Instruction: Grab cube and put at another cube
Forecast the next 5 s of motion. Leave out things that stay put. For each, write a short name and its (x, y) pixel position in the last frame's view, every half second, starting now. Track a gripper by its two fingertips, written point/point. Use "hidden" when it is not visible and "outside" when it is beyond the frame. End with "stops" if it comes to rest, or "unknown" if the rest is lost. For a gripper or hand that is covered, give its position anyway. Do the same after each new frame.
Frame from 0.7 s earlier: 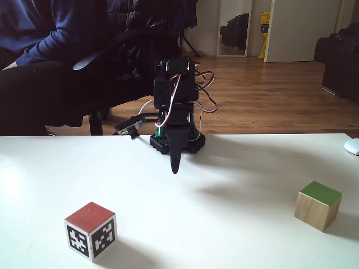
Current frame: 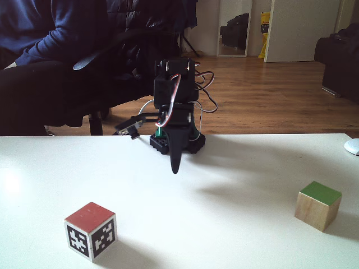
wooden cube with green top: (318, 206) (318, 206) (318, 206) (318, 206) (318, 205) (318, 205) (307, 196) (197, 173) (102, 167) (87, 178) (91, 192)
black robot gripper: (175, 173)/(175, 169) (233, 175)/(213, 171) (290, 177)/(252, 172) (336, 182)/(284, 176) (334, 197)/(292, 187) (333, 212)/(300, 198) (319, 212)/(294, 195) (196, 187)/(194, 174) (89, 180)/(108, 169) (70, 191)/(93, 179) (74, 207)/(96, 192)

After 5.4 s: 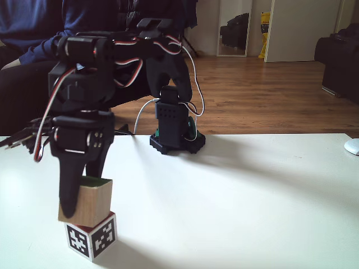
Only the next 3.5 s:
black robot gripper: (68, 217)/(91, 200) (61, 228)/(92, 202) (61, 208)/(101, 183) (176, 157)/(178, 148) (192, 176)/(191, 171) (187, 175)/(187, 171) (177, 175)/(177, 171) (175, 175)/(175, 171)

